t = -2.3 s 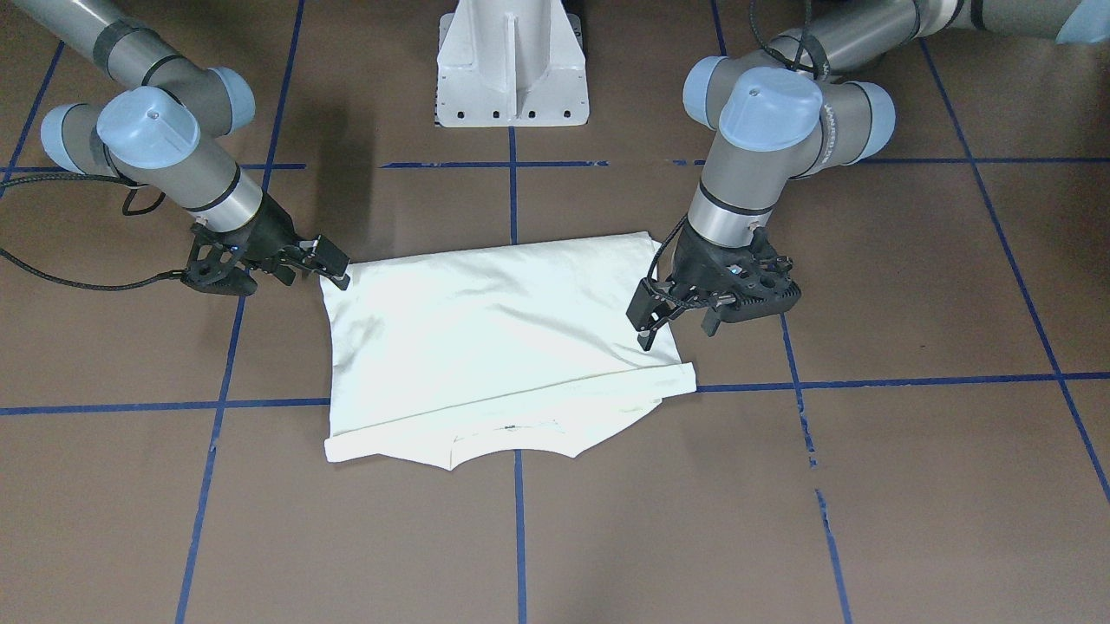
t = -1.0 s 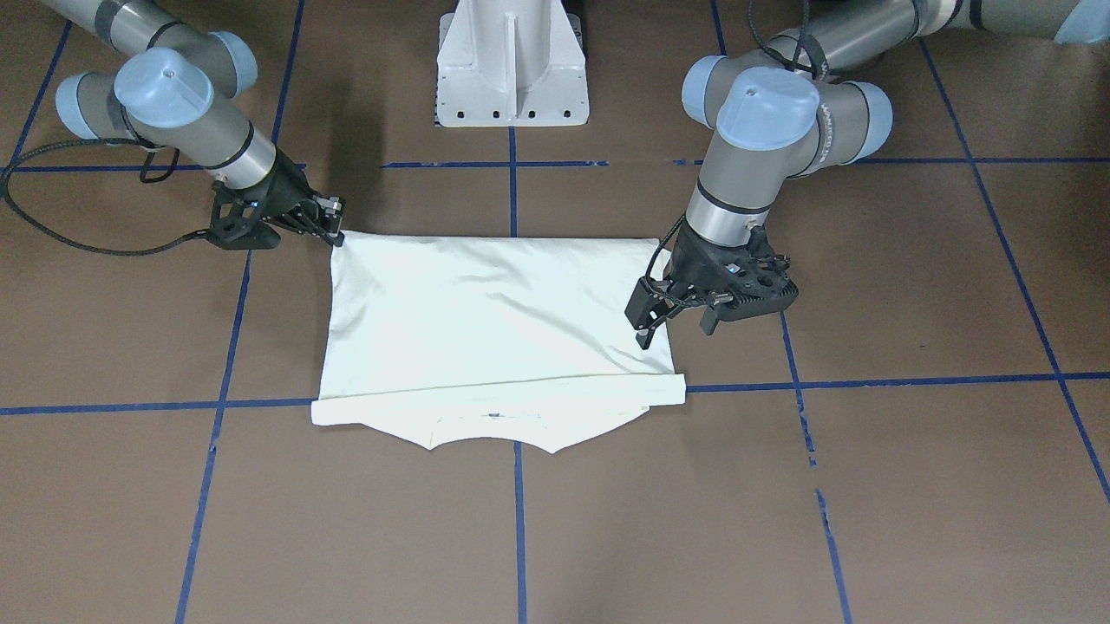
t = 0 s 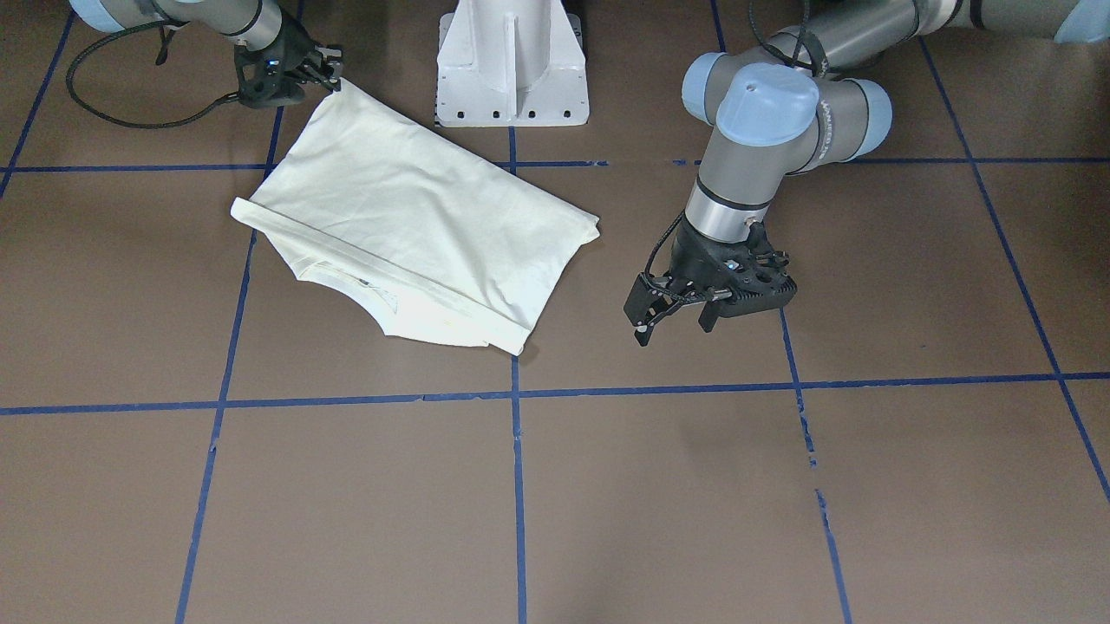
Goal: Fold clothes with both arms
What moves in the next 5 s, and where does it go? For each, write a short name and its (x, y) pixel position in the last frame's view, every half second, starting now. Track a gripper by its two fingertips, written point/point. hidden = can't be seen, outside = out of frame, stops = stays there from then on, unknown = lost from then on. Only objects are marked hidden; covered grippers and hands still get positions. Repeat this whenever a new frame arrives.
white shirt: (413, 229) (413, 229) (413, 229) (413, 229) (413, 229) (422, 235) (449, 256) (477, 277) (499, 298) (510, 321) (520, 344)
robot's left gripper: (699, 332)/(639, 344) (653, 296)/(596, 307) (595, 234)/(549, 247) (597, 221)/(557, 237) (603, 217)/(566, 234) (592, 223)/(574, 231) (587, 229)/(585, 230) (632, 282)/(630, 283) (660, 370)/(658, 371) (634, 460)/(633, 460) (625, 484)/(623, 485)
robot's right gripper: (340, 86)/(337, 87) (352, 90)/(319, 97) (330, 123)/(283, 135) (329, 144)/(283, 157) stops

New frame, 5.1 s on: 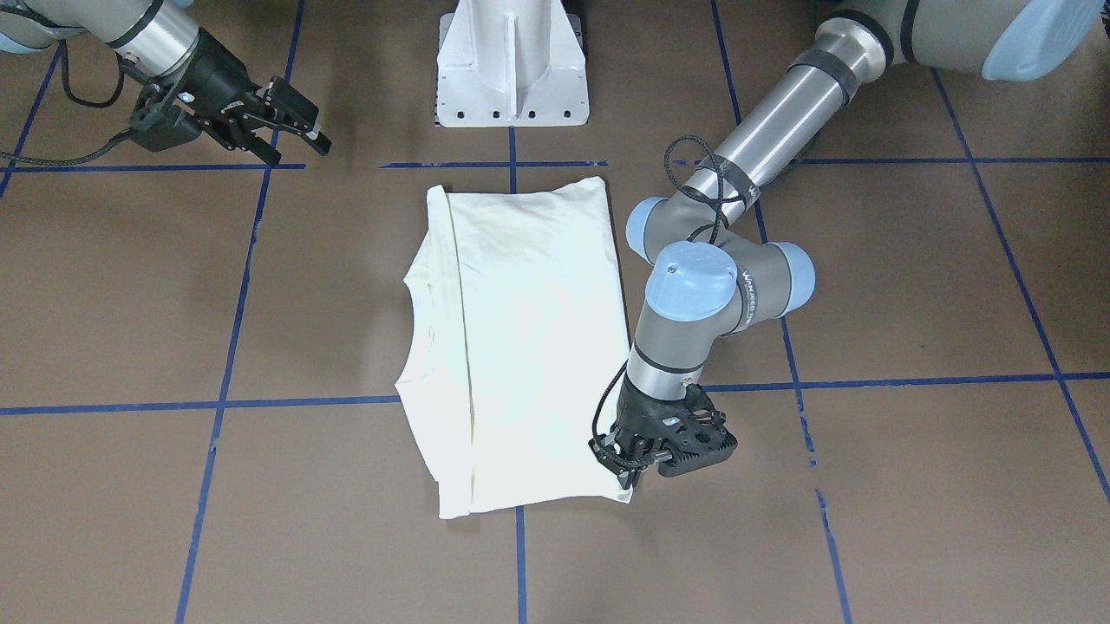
robot's left gripper: (624, 486)/(622, 486) (635, 486)/(610, 493) (657, 476)/(596, 492) (676, 414)/(613, 429) (692, 293)/(627, 300) (678, 245)/(613, 248) (679, 244)/(614, 246) (678, 243)/(613, 246) (676, 243)/(612, 245) stops
robot's right gripper: (328, 151)/(282, 163) (328, 152)/(282, 164) (332, 165)/(284, 174) (370, 186)/(316, 192) (443, 193)/(383, 197) (467, 206)/(410, 211) (467, 222)/(411, 225) (458, 224)/(402, 226) (457, 224)/(401, 226) (453, 225)/(397, 226) (444, 228)/(387, 228)

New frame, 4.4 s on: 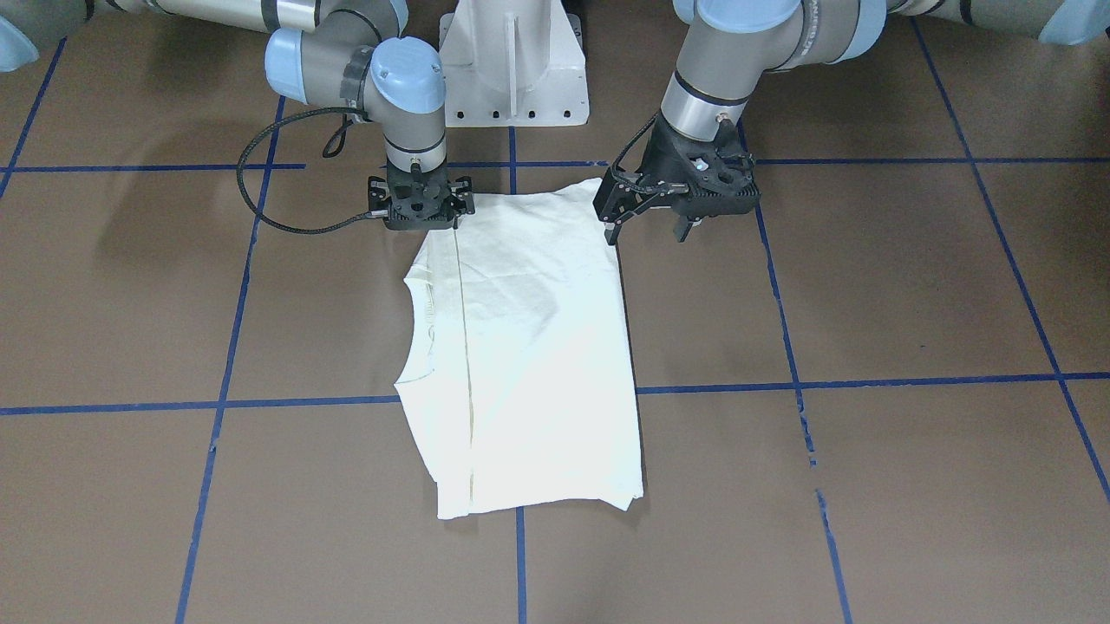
robot's right gripper: (454, 225)/(398, 226) (447, 227)/(390, 227) (427, 237)/(369, 235) (402, 250)/(343, 248) (419, 253)/(357, 254) (452, 256)/(392, 258) (452, 255)/(394, 257) (447, 254)/(389, 256) (442, 255)/(384, 256) (436, 259)/(378, 259) (403, 274)/(342, 273)

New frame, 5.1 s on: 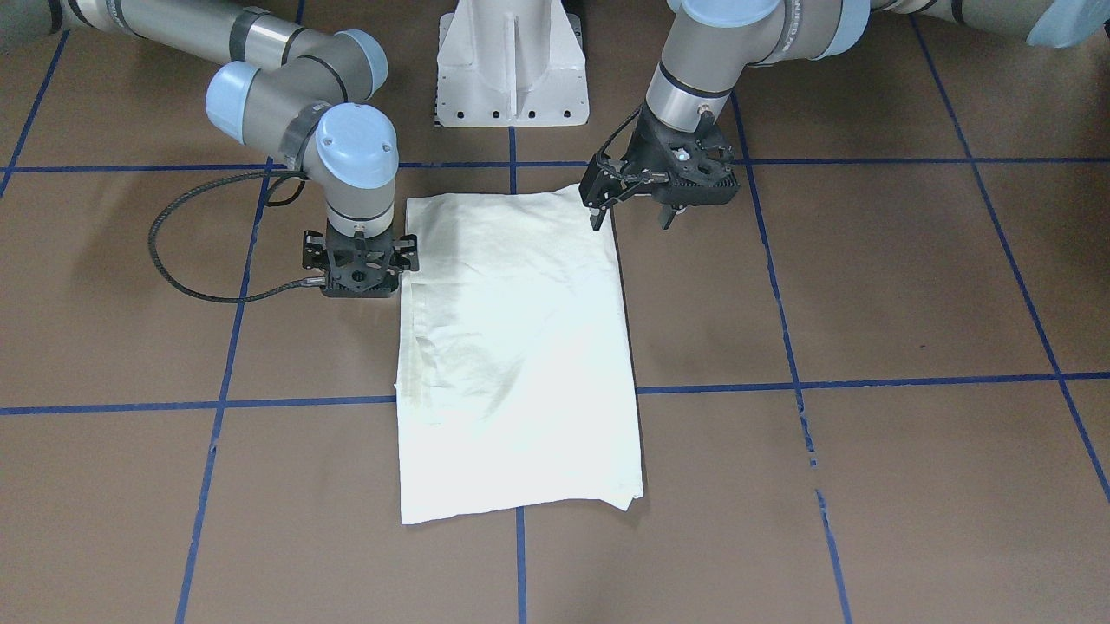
robot's left gripper: (657, 228)/(594, 228) (644, 218)/(583, 220) (621, 187)/(573, 195) (605, 166)/(565, 178) (608, 178)/(573, 190) (609, 185)/(579, 195) (606, 188)/(581, 196) (603, 191)/(584, 197) (600, 195)/(587, 199) (591, 193)/(590, 194) (588, 177)/(586, 177)
robot's right gripper: (394, 277)/(333, 276) (392, 258)/(325, 259) (417, 223)/(348, 229) (423, 218)/(356, 225) (423, 219)/(356, 226) (423, 219)/(355, 226) (422, 220)/(354, 227) (421, 220)/(354, 227) (421, 220)/(353, 227) (422, 219)/(355, 224) (454, 204)/(392, 200)

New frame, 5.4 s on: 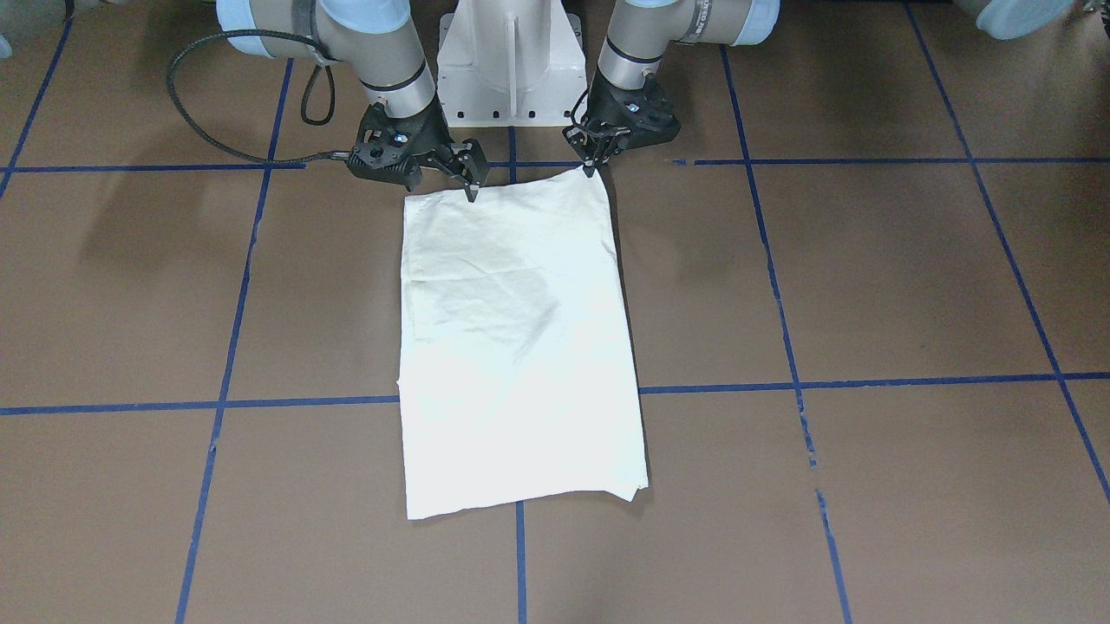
white shirt: (519, 347) (519, 347) (519, 347) (519, 347) (519, 347) (519, 347) (520, 346) (517, 327) (507, 282) (501, 269) (501, 294)
robot's left gripper: (588, 175)/(587, 176) (588, 176)/(587, 176) (587, 175)/(586, 176) (587, 175)/(586, 176) (586, 176)/(585, 176) (586, 176)/(585, 176) (586, 176)/(585, 176) (581, 163)/(580, 163) (573, 114)/(572, 114) (566, 95)/(565, 95) (571, 155)/(570, 155)
robot's right gripper: (473, 198)/(417, 189) (475, 213)/(428, 195) (468, 216)/(424, 195) (465, 219)/(422, 198) (460, 219)/(429, 203) (458, 215)/(441, 207) (453, 212)/(451, 211) (455, 192)/(453, 191) (452, 131)/(450, 130) (449, 143)/(447, 143) (423, 197)/(421, 196)

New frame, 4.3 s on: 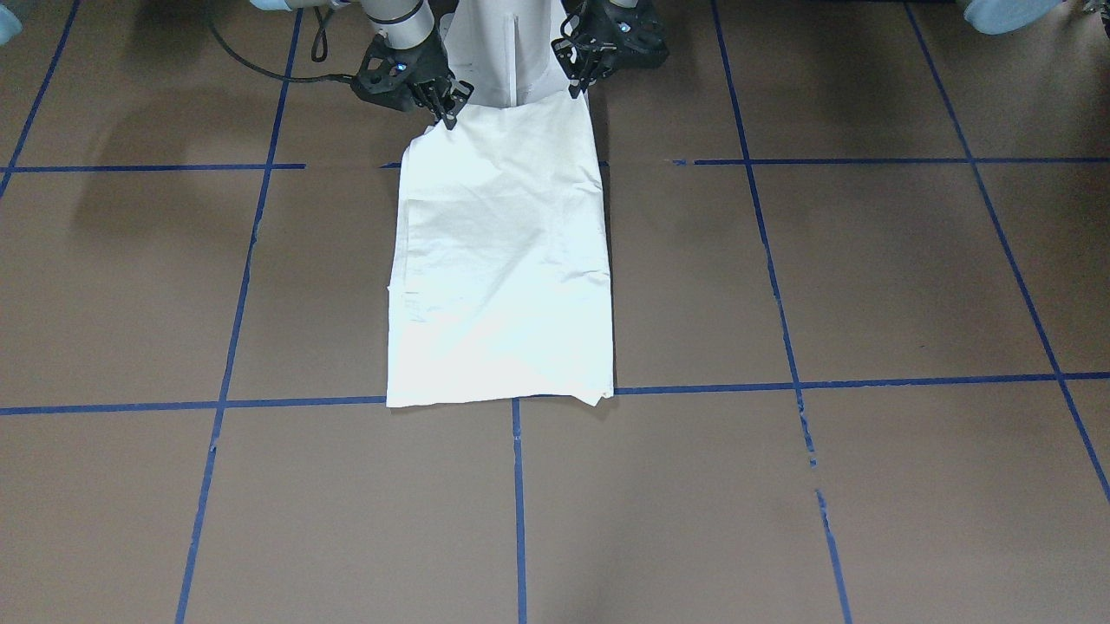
white shirt: (501, 258) (501, 283) (501, 307) (504, 332) (506, 357) (507, 375) stops
robot's left gripper: (573, 97)/(572, 97) (562, 114)/(561, 114) (576, 227)/(575, 227) (582, 316)/(581, 316) (586, 330)/(585, 330) (602, 347)/(600, 347) (649, 365)/(610, 369) (618, 317)/(563, 320) (566, 268)/(532, 269) (551, 282)/(551, 282) (551, 283)/(551, 283)
robot's right gripper: (452, 127)/(450, 126) (436, 168)/(434, 168) (421, 247)/(419, 246) (432, 335)/(429, 334) (434, 381)/(431, 380) (454, 412)/(436, 402) (460, 438)/(403, 402) (456, 440)/(394, 408) (379, 475)/(307, 453) (305, 490)/(231, 471) (287, 492)/(213, 475)

